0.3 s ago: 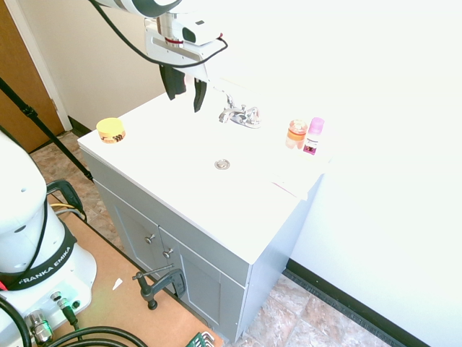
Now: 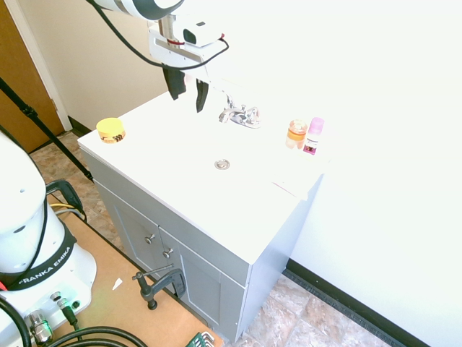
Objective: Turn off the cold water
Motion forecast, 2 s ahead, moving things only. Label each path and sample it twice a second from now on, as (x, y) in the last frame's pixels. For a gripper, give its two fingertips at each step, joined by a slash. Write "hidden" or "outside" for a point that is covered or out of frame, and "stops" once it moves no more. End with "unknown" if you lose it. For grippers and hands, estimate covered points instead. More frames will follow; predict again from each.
gripper: (201, 102)/(180, 90) (246, 104)/(227, 95) (260, 110)/(242, 103) (271, 116)/(253, 109) (283, 112)/(266, 106)

